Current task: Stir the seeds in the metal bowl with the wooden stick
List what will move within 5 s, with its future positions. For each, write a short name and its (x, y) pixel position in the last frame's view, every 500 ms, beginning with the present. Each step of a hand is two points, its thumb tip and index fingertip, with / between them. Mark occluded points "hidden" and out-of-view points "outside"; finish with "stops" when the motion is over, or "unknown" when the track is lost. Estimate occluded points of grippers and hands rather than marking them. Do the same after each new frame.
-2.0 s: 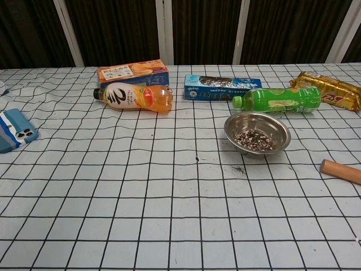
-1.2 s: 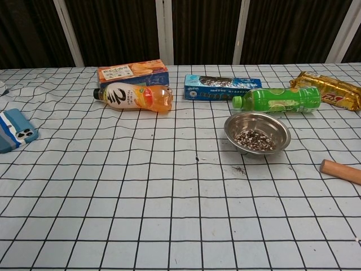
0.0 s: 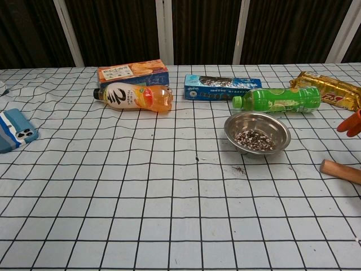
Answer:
wooden stick: (342, 172) (342, 172) (342, 172) (342, 172) (342, 173) (342, 176) (343, 170) (346, 114) hidden (334, 73) (306, 58)
robot hand with orange fingertips: (360, 167)/(338, 130) (360, 172)/(335, 136) (349, 180)/(333, 153) (342, 180)/(330, 160) (340, 183)/(330, 165) (340, 183)/(333, 169) (340, 177)/(334, 163) (344, 121)/(342, 104) outside outside (330, 1)/(334, 0)

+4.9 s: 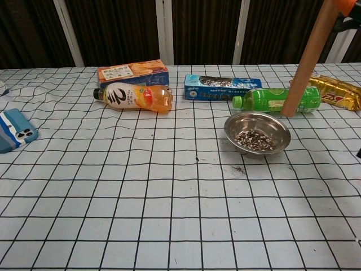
wooden stick: (310, 58) (290, 62) (284, 66) (277, 80) (271, 85) (275, 73) (272, 86) (275, 55) (345, 44) hidden (358, 125)
robot hand with orange fingertips: (335, 0)/(338, 0) (307, 7)/(316, 1) (297, 20)/(309, 13) (286, 38)/(298, 30) (278, 43)/(290, 34) (281, 30)/(294, 20) (276, 46)/(289, 35) (285, 0)/(296, 0) outside outside outside

